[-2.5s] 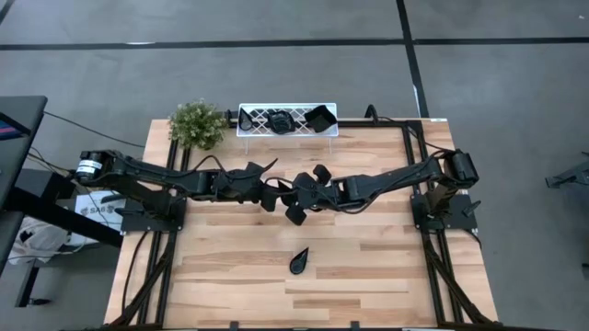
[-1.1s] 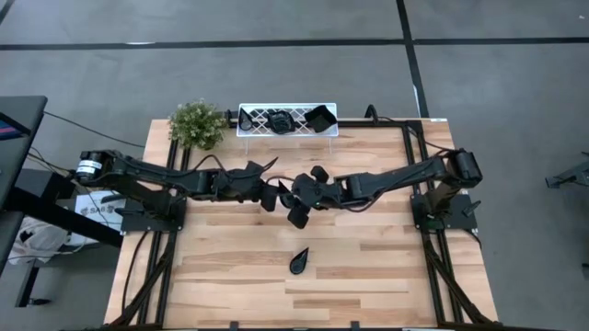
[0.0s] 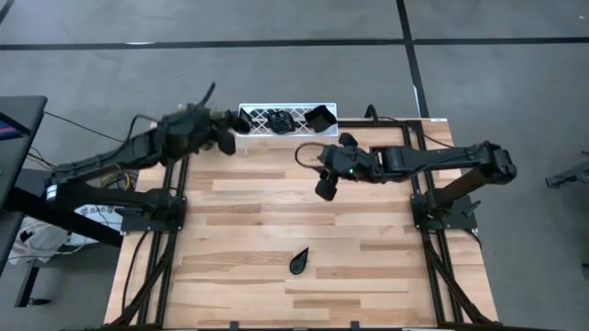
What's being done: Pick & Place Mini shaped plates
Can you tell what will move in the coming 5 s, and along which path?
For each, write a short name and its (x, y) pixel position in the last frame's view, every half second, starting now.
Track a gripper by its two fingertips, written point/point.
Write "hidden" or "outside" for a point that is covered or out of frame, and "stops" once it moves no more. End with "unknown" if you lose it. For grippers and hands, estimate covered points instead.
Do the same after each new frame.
robot's left gripper: (233, 119)/(233, 119) (239, 107)/(239, 107) (240, 109)/(240, 110) (240, 112)/(241, 112) (243, 118)/(246, 120) (246, 162)/(248, 164) (255, 215)/(257, 218) (259, 243)/(260, 246) (251, 261)/(251, 264) (245, 274)/(245, 278) (247, 272)/(246, 276)
robot's right gripper: (312, 169)/(316, 160) (314, 154)/(318, 147) (315, 151)/(319, 144) (315, 151)/(319, 144) (313, 162)/(316, 155) (308, 193)/(310, 186) (318, 226)/(322, 219) (321, 269)/(324, 262) (312, 282)/(316, 278) (295, 276)/(299, 273) (306, 276)/(311, 273)

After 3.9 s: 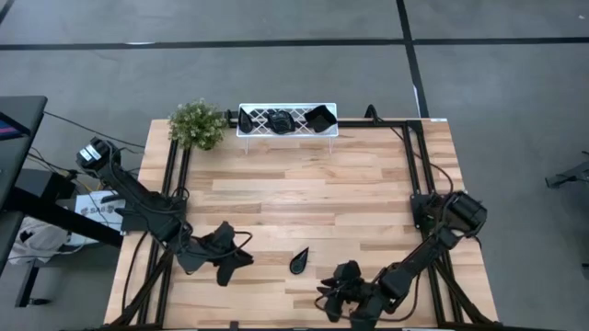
black teardrop plate: (299, 262) (299, 262) (299, 262) (299, 262) (299, 262) (298, 263) (295, 265) (284, 259) (279, 240) (287, 217) (286, 212)
robot's left gripper: (252, 258)/(253, 262) (245, 274)/(245, 278) (246, 272)/(246, 276) (248, 270)/(248, 274) (249, 269)/(248, 273) (249, 269)/(248, 273) (249, 270)/(248, 274) (250, 270)/(250, 273) (254, 260)/(254, 266) (262, 239)/(264, 243) (269, 213)/(272, 215)
robot's right gripper: (317, 286)/(320, 281) (297, 273)/(301, 270) (305, 276)/(310, 273) (303, 267)/(313, 261) (300, 258)/(309, 254) (303, 257)/(306, 256) (299, 259)/(300, 258) (287, 251)/(287, 251) (281, 231)/(281, 231) (291, 209)/(291, 209) (290, 185)/(290, 185)

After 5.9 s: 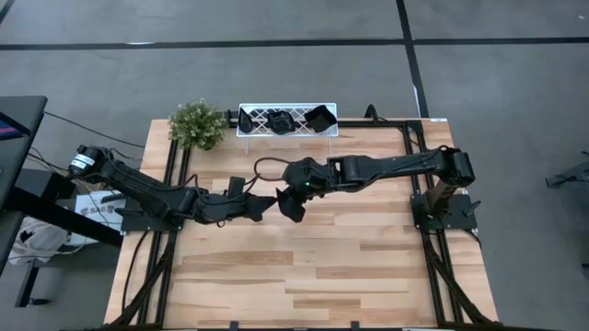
black teardrop plate: (284, 202) (284, 205) (283, 206) (283, 206) (283, 206) (284, 207) (284, 208) (284, 208) (279, 189) (272, 166) (251, 127)
robot's left gripper: (274, 198)/(277, 199) (274, 194)/(277, 195) (274, 193)/(276, 194) (275, 193)/(276, 193) (275, 193)/(276, 194) (275, 193)/(276, 194) (275, 194)/(276, 194) (276, 193)/(276, 193) (276, 183)/(276, 184) (264, 153)/(264, 153) (242, 114)/(242, 115)
robot's right gripper: (283, 191)/(283, 191) (281, 197)/(281, 197) (280, 197)/(280, 197) (280, 197)/(280, 197) (280, 197)/(280, 197) (280, 198)/(280, 198) (281, 202)/(284, 193) (300, 169)/(305, 158) (326, 150)/(331, 139) (324, 119)/(332, 110) (314, 117)/(323, 109)

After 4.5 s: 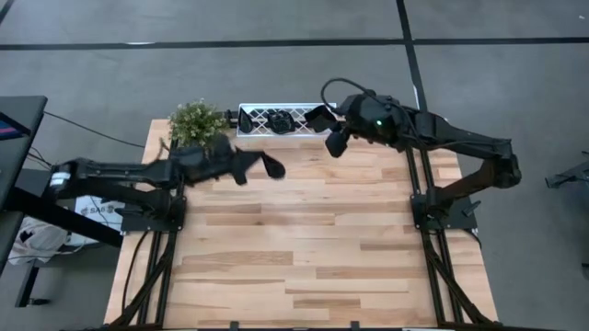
black teardrop plate: (272, 166) (251, 127) (247, 122) stops
robot's left gripper: (264, 153)/(264, 153) (242, 114)/(242, 115) (234, 107)/(235, 107) (238, 110)/(238, 111) (238, 110)/(239, 111) (238, 109)/(239, 112) (236, 108)/(238, 111) (233, 99)/(236, 102) (241, 109)/(243, 112) (238, 125)/(239, 129) (226, 155)/(226, 158)
robot's right gripper: (324, 119)/(332, 110) (314, 117)/(323, 109) (309, 120)/(318, 113) (310, 120)/(319, 112) (310, 120)/(318, 112) (310, 120)/(318, 112) (310, 120)/(318, 112) (309, 119)/(318, 112) (309, 120)/(318, 112) (309, 124)/(317, 116) (307, 135)/(311, 125)

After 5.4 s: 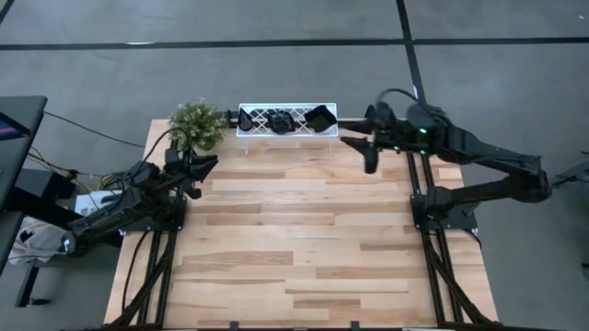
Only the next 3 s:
robot's left gripper: (216, 156)/(217, 159) (224, 165)/(224, 169) (231, 181)/(230, 185) stops
robot's right gripper: (339, 137)/(343, 126) (366, 145)/(371, 136) (364, 172)/(366, 164) (365, 182)/(367, 173) stops

